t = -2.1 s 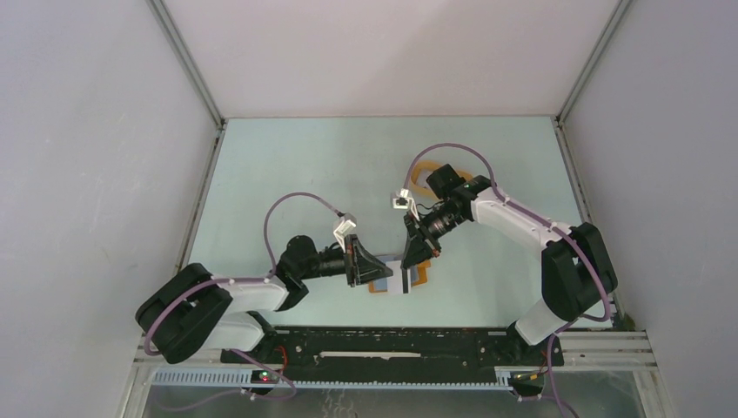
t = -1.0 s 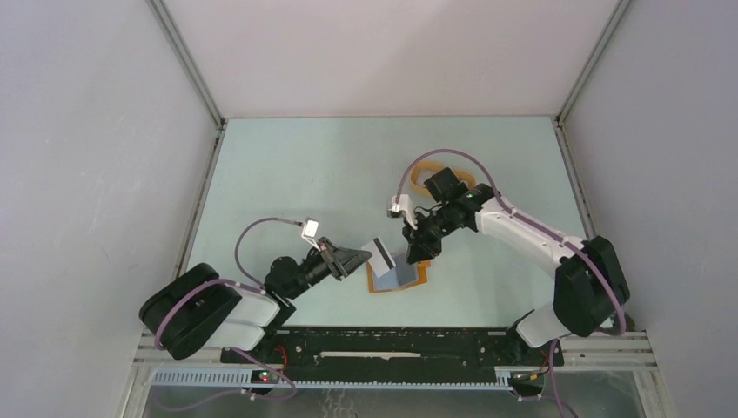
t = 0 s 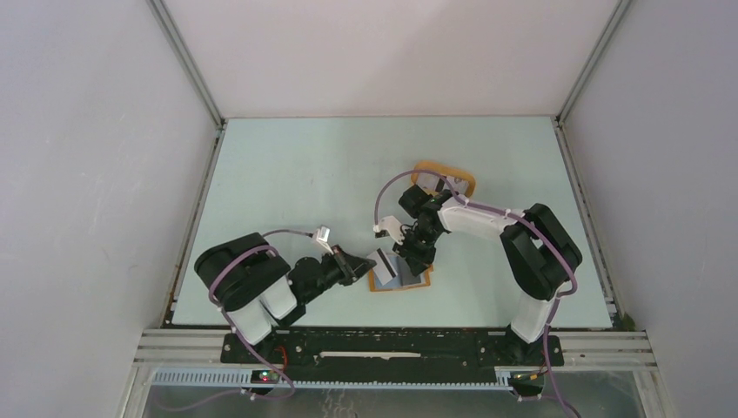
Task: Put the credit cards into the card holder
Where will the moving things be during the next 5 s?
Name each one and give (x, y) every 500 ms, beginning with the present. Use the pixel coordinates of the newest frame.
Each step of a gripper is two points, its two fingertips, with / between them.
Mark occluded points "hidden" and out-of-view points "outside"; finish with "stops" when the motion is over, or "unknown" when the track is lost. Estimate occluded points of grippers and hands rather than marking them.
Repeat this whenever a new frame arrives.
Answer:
white card with black stripe: (383, 266) (385, 266) (387, 266) (391, 268) (394, 270) (397, 271) stops
robot's left gripper: (375, 261)/(375, 261) (378, 260)/(378, 260) (380, 261)/(380, 261) (383, 262)/(383, 262) (386, 265)/(386, 265) (386, 267)/(386, 267) stops

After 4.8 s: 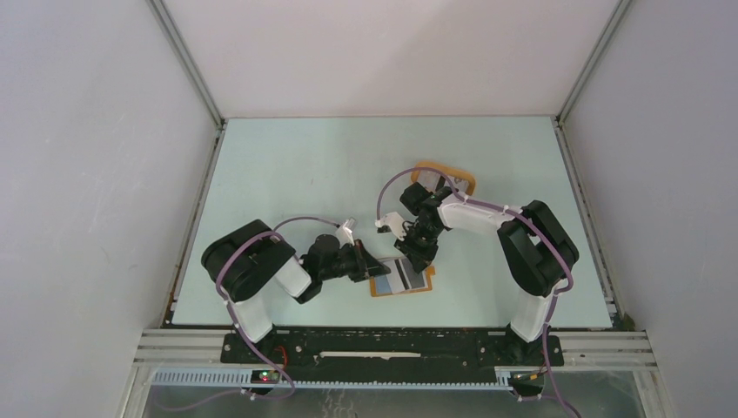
white card with black stripe: (399, 275) (400, 276) (401, 276) (403, 277) (405, 277) (408, 277) (411, 277) (414, 277) (415, 276) (419, 274) (420, 272)
robot's right gripper: (418, 271)/(418, 270) (418, 271)/(418, 270) (418, 271)/(418, 270) (418, 272)/(418, 271) (415, 271)/(415, 270) (401, 280)/(401, 279) (389, 283)/(389, 281) (392, 282)/(392, 281) (396, 280)/(396, 279) (407, 276)/(407, 275) (411, 270)/(411, 269)

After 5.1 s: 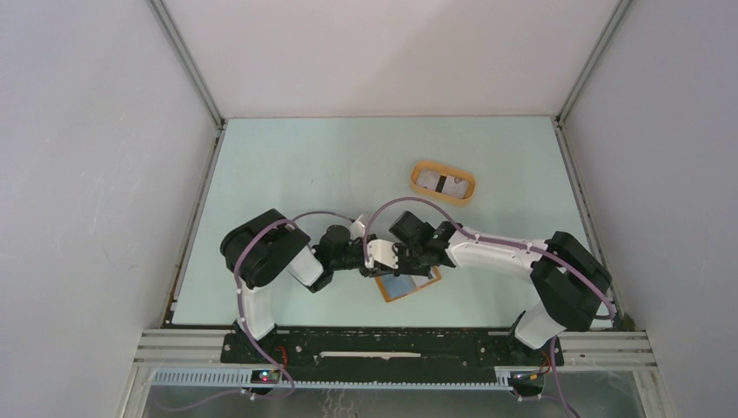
robot's left gripper: (399, 269)/(402, 268) (390, 252)/(395, 251) (341, 205)/(367, 214) (313, 198)/(343, 213) (306, 205)/(337, 219) stops
robot's right gripper: (411, 270)/(411, 268) (421, 250)/(421, 248) (449, 206)/(469, 182) (442, 158)/(453, 152) (428, 169)/(441, 174) (422, 172)/(438, 181) (422, 171)/(439, 181) (421, 169)/(439, 179) (418, 170)/(431, 181) (415, 172)/(425, 183) (411, 172)/(421, 183)

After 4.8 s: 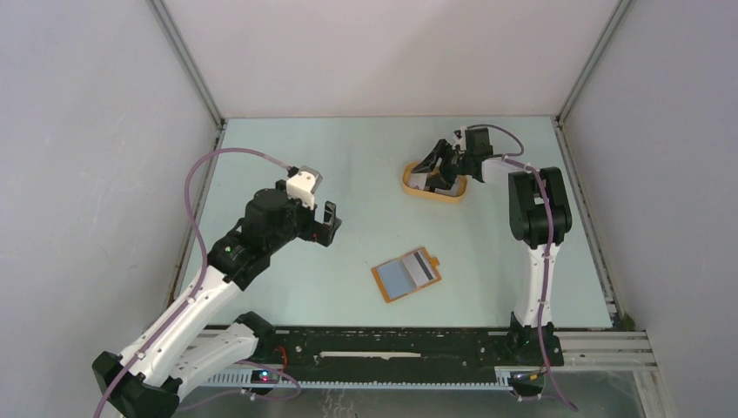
white patterned card: (436, 182) (436, 182) (436, 182) (436, 182) (436, 182) (436, 182) (436, 181) (437, 177) (440, 170) (438, 192) (436, 223)
robot's left gripper: (309, 206)/(339, 221) (309, 207)/(339, 221) (308, 207)/(339, 220) (308, 207)/(339, 220) (308, 207)/(339, 220) (308, 207)/(339, 220) (308, 207)/(338, 220) (308, 207)/(338, 220) (311, 207)/(340, 222) (338, 211)/(360, 228) (374, 233)/(386, 256)
robot's right gripper: (413, 171)/(423, 183) (408, 173)/(418, 184) (410, 169)/(417, 180) (412, 169)/(420, 179) (417, 170)/(424, 179) (424, 171)/(429, 179) (429, 180)/(430, 181) (436, 178)/(436, 178) (443, 172)/(443, 172) (452, 178)/(452, 178) (444, 221)/(444, 221)

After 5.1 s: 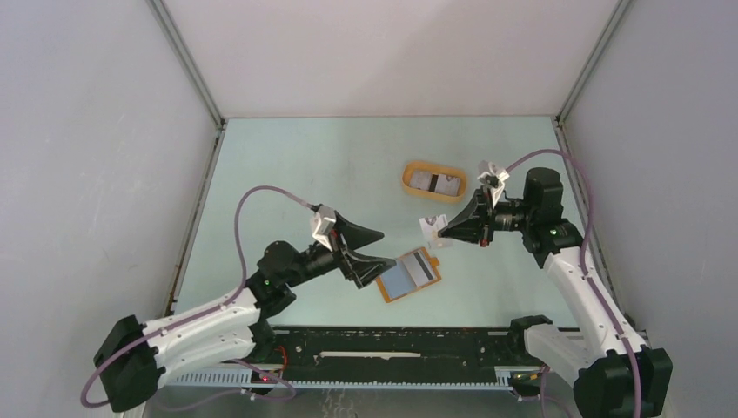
white patterned card: (435, 231) (425, 240) (422, 242) (422, 243) (422, 245) (419, 251) (416, 258) stops
robot's left gripper: (384, 236)/(395, 260) (409, 243)/(416, 265) (417, 251)/(419, 261) (423, 251)/(424, 254) (424, 253)/(424, 253) (415, 270)/(415, 270) (411, 271)/(411, 271) (407, 265)/(409, 270) (373, 253)/(389, 274) (387, 273)/(392, 278) (391, 280)/(393, 280)
robot's right gripper: (438, 232)/(438, 232) (428, 241)/(428, 241) (426, 243)/(426, 243) (425, 243)/(425, 243) (426, 249)/(425, 238) (428, 256)/(425, 237) (422, 255)/(420, 245) (418, 252)/(418, 252) stops

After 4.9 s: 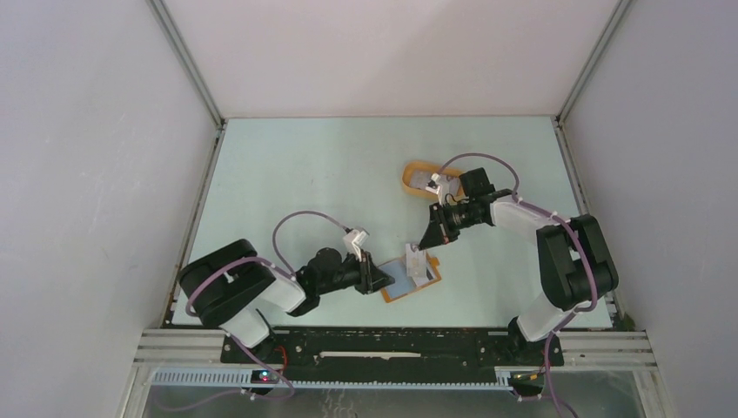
white patterned card: (415, 261) (415, 264) (414, 268) (409, 273) (407, 275) (404, 276) (402, 277) (402, 277) (401, 277) (399, 280) (398, 283)
robot's left gripper: (392, 278)/(394, 279) (391, 282)/(392, 282) (391, 281)/(392, 281) (391, 280)/(392, 281) (389, 277)/(390, 277) (388, 276)/(389, 277) (387, 277)/(389, 277) (384, 275)/(387, 277) (381, 276)/(385, 278) stops
robot's right gripper: (419, 247)/(419, 247) (419, 251)/(419, 251) (417, 254)/(417, 254) (412, 259)/(412, 259) (410, 262)/(410, 262) (407, 263)/(407, 263) (404, 263)/(405, 263) (401, 262)/(408, 261) (399, 264)/(406, 263) (392, 270)/(401, 268) (389, 273)/(399, 269)

